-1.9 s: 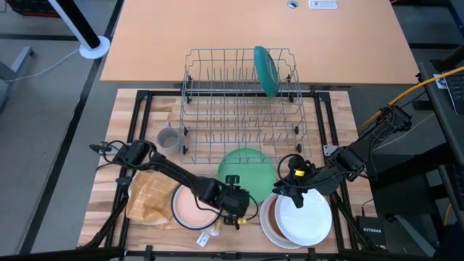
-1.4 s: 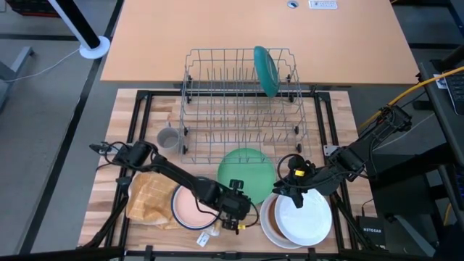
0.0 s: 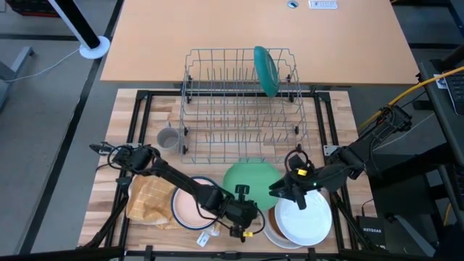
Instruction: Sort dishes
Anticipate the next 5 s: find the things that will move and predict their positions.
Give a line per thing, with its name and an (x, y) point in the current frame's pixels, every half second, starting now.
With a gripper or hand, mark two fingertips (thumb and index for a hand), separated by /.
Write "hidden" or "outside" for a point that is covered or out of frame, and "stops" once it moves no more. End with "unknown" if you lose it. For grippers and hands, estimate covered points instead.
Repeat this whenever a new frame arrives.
light green plate: (253, 187) (254, 192) (264, 205) (269, 185) (242, 108) (237, 70) (245, 59) (246, 61) (244, 69) stops
robot's left gripper: (252, 213)/(252, 214) (253, 219)/(253, 219) (261, 229)/(261, 229) (268, 211)/(268, 211) (251, 129)/(251, 129) (252, 75)/(252, 75) (252, 43)/(252, 43) (248, 50)/(248, 50) (243, 56)/(243, 56) (243, 56)/(243, 56) (249, 60)/(249, 60)
robot's right gripper: (270, 193)/(270, 188) (274, 192)/(272, 186) (292, 171)/(288, 165) (309, 157)/(304, 150) (319, 146)/(313, 138) (314, 139)/(311, 132) (322, 112)/(322, 105) (323, 108)/(324, 102) (322, 107)/(324, 101) (323, 105)/(325, 99) (324, 100)/(328, 95)

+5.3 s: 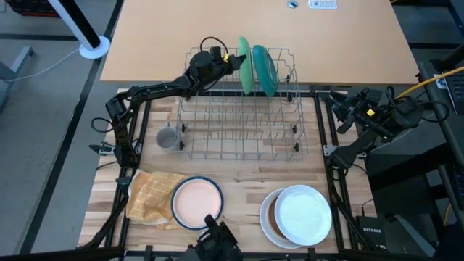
light green plate: (245, 65) (240, 63) (241, 62) (245, 59) (241, 64) (238, 69) stops
robot's left gripper: (245, 55)/(245, 55) (240, 59)/(240, 59) (244, 49)/(244, 49) (246, 60)/(246, 60) (241, 70)/(243, 70) (238, 74)/(242, 73) (233, 71)/(236, 70) (222, 62)/(224, 61) (211, 80)/(213, 82) (212, 147)/(213, 151) (255, 187)/(254, 196)
robot's right gripper: (325, 99)/(329, 94) (326, 98)/(330, 93) (327, 97)/(331, 92) (327, 96)/(331, 91) (327, 96)/(331, 91) (327, 96)/(331, 91) (327, 96)/(331, 91) (327, 96)/(331, 91) (327, 96)/(331, 92) (311, 120)/(312, 115) (285, 161)/(286, 155)

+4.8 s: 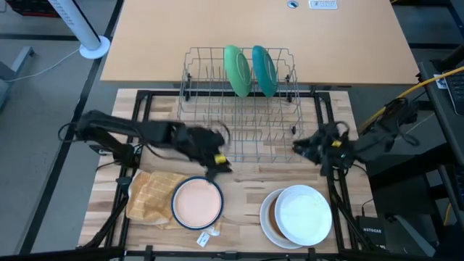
white plate: (303, 215) (303, 215) (303, 215) (303, 215) (303, 215) (303, 215) (303, 215) (303, 215) (302, 216) (291, 216) (283, 212)
pale gray plate: (288, 218) (288, 218) (288, 218) (288, 218) (288, 218) (288, 218) (288, 218) (288, 218) (287, 218) (282, 218) (276, 214)
robot's left gripper: (230, 167)/(232, 173) (270, 195)/(267, 203) (276, 201)/(271, 207) (280, 209)/(275, 214) (276, 214)/(272, 219) (276, 214)/(272, 219) (275, 219)/(270, 224) (273, 221)/(268, 226) (273, 221)/(268, 226) (272, 217)/(268, 222) (262, 219)/(257, 223)
robot's right gripper: (294, 148)/(294, 142) (284, 159)/(285, 154) (285, 154)/(285, 151) (285, 167)/(285, 167) (318, 187)/(323, 183) (318, 179)/(323, 175) (310, 186)/(314, 182) (309, 192)/(313, 188) (307, 196)/(312, 193) (303, 197)/(304, 197) (299, 195)/(300, 194)

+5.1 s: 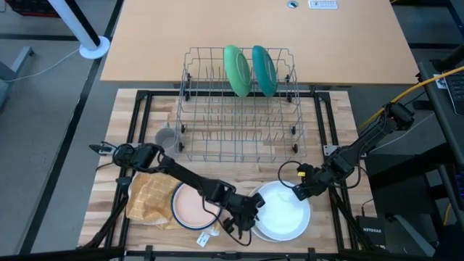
white plate: (281, 210) (280, 213) (279, 216) (278, 219) (277, 218) (278, 219) (278, 221) (278, 225) (278, 229) (281, 233) (281, 233)
robot's left gripper: (259, 220)/(254, 225) (258, 217)/(253, 221) (257, 216)/(253, 220) (257, 214)/(253, 218) (258, 210)/(255, 213) (258, 211)/(255, 213) (259, 214)/(256, 217) (258, 216)/(256, 220) (261, 222)/(260, 226) (265, 224)/(264, 228) (271, 223)/(271, 226)
robot's right gripper: (299, 195)/(300, 195) (296, 200)/(297, 199) (299, 208)/(300, 208) (299, 212)/(300, 212) (299, 210)/(299, 210) (299, 212)/(300, 212) (299, 212)/(300, 212) (298, 215)/(299, 215) (300, 218)/(300, 218) (302, 222)/(303, 222) (301, 223)/(301, 223)

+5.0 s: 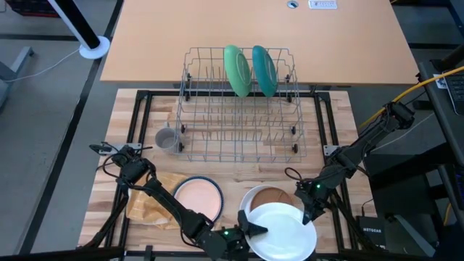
white plate: (281, 233) (279, 228) (273, 218) (267, 212) (252, 195) (209, 91) (178, 63) (192, 52) (200, 54) (203, 59) (204, 65)
robot's left gripper: (271, 223)/(271, 226) (269, 225)/(269, 228) (265, 225)/(265, 227) (260, 221)/(261, 224) (250, 202)/(252, 205) (211, 104)/(213, 106) (183, 65)/(185, 65) (201, 53)/(203, 52) (209, 54)/(210, 53) (205, 58)/(207, 57) (204, 63)/(206, 62)
robot's right gripper: (301, 223)/(301, 223) (296, 219)/(298, 220) (286, 206)/(288, 207) (285, 190)/(287, 190) (291, 159)/(292, 160) (297, 149)/(297, 150) (300, 135)/(300, 136) (304, 126)/(304, 127) stops

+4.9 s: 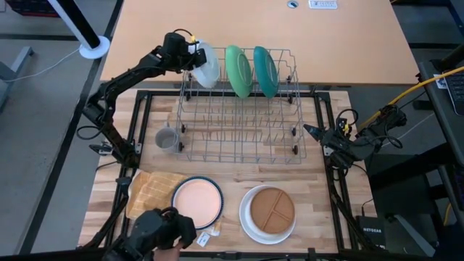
human hand: (182, 243)/(171, 236) (183, 239)/(172, 232) (184, 234)/(171, 228) (176, 228)/(161, 222) (160, 229)/(145, 223) outside outside outside outside outside outside
robot's left gripper: (205, 61)/(206, 61) (203, 63)/(206, 62) (199, 57)/(204, 55) (192, 49)/(198, 45) (188, 42)/(193, 39) (223, 78)/(224, 81) (242, 148)/(238, 156) (256, 196)/(253, 205) stops
robot's right gripper: (304, 126)/(304, 126) (304, 126)/(304, 126) (304, 126)/(304, 126) (303, 127)/(304, 127) (297, 147)/(297, 146) (293, 172)/(293, 172) (295, 187)/(295, 186) (295, 191)/(296, 189) (292, 193)/(294, 191) (287, 197)/(289, 195) (287, 196)/(290, 195)

